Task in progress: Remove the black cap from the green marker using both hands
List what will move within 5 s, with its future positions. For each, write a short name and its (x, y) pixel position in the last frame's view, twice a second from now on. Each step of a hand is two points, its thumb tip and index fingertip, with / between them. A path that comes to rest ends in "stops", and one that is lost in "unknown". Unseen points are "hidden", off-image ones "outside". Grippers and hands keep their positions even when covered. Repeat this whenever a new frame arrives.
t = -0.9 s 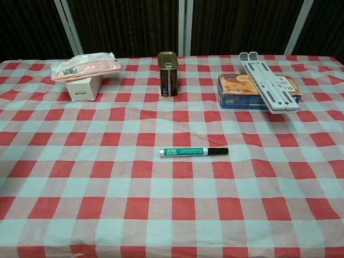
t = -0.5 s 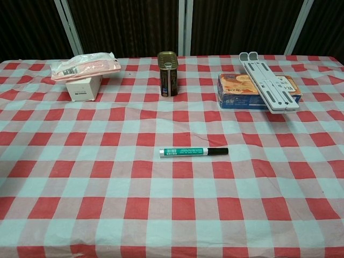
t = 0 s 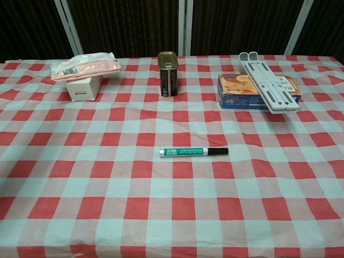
green and white marker: (187, 152) (187, 152) (187, 152) (187, 152) (187, 152) (187, 151) (188, 149) (201, 131) (219, 104) (221, 94) (218, 94)
black marker cap: (218, 152) (218, 152) (218, 152) (218, 152) (218, 152) (218, 151) (219, 148) (231, 127) (253, 98) (256, 87) (253, 87)
left robot hand: outside (86, 109)/(93, 81) (148, 137)/(152, 113) (176, 153)/(180, 133) (174, 160)/(179, 142) (173, 160)/(177, 146) (175, 158)/(177, 146) (187, 141)/(187, 129) (204, 114)/(204, 102) (206, 104)/(206, 93) (203, 104)/(202, 93)
right robot hand: outside outside outside outside outside outside outside (339, 126)/(329, 85) (299, 108)/(291, 77) (267, 97)/(259, 75) (261, 95)/(256, 77)

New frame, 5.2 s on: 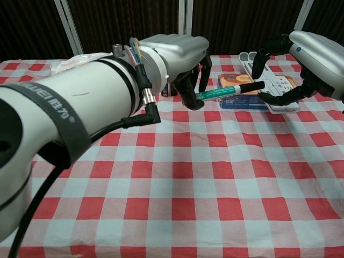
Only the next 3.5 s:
green and white marker: (217, 94) (216, 97) (214, 101) (202, 101) (172, 124) (160, 139) (157, 136) (157, 135)
black marker cap: (252, 87) (251, 90) (250, 94) (259, 91) (277, 112) (267, 137) (272, 138) (273, 139)
left robot hand: (202, 104)/(201, 92) (200, 108)/(199, 96) (199, 111)/(199, 99) (186, 113)/(186, 101) (157, 133)/(158, 122) (150, 144)/(156, 124) (124, 111)/(133, 72) outside
right robot hand: (259, 95)/(255, 78) (251, 96)/(249, 84) (250, 99)/(254, 92) (261, 96)/(266, 89) (279, 115)/(284, 109) (275, 134)/(268, 113) (323, 120)/(315, 77) outside

